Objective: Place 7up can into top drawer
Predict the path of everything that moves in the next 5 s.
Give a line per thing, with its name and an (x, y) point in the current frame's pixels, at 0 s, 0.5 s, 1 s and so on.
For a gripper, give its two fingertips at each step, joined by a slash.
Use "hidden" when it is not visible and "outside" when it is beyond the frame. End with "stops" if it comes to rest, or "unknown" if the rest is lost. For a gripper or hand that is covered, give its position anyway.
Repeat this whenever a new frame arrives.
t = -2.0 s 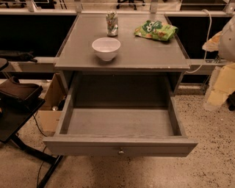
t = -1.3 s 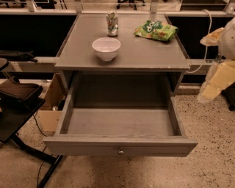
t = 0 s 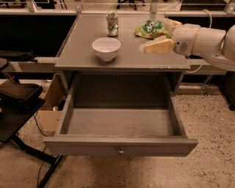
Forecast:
robot gripper: (140, 49)/(163, 21) (136, 46)/(159, 20) (126, 40)/(150, 18) (116, 32)/(141, 15) (111, 25)/(137, 11) (106, 21)/(133, 9) (102, 20)/(128, 9) (99, 20)/(124, 9) (98, 22)/(121, 11) (98, 23)/(117, 13) (101, 22)/(112, 16)

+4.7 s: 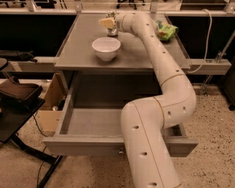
silver and green 7up can: (112, 24) (110, 24) (109, 22) (110, 19) (111, 16) (125, 16) (142, 21) (166, 6) hidden (197, 19) (155, 82)
robot gripper: (99, 22)/(114, 15) (102, 21)/(110, 16) (103, 19)/(110, 15) (104, 16)/(111, 12) (105, 12)/(112, 8) (120, 12)/(126, 8) (138, 17)/(144, 11) (162, 1)/(167, 0) outside (197, 19)/(205, 15) (154, 83)/(161, 73)

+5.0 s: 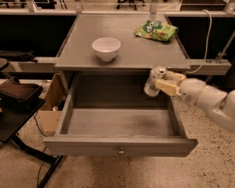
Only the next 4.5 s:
silver and green 7up can: (155, 82) (146, 89) (141, 93) (139, 100) (139, 103) (138, 104) (139, 108) (137, 114) (134, 116) (133, 115)
robot gripper: (154, 83)/(161, 73) (144, 90)/(151, 81) (139, 95)/(146, 86) (138, 103)/(144, 92) (138, 106)/(143, 94) (138, 107)/(143, 95) (137, 109)/(144, 94) (139, 115)/(147, 90) (144, 119)/(153, 83) (148, 117)/(156, 77)

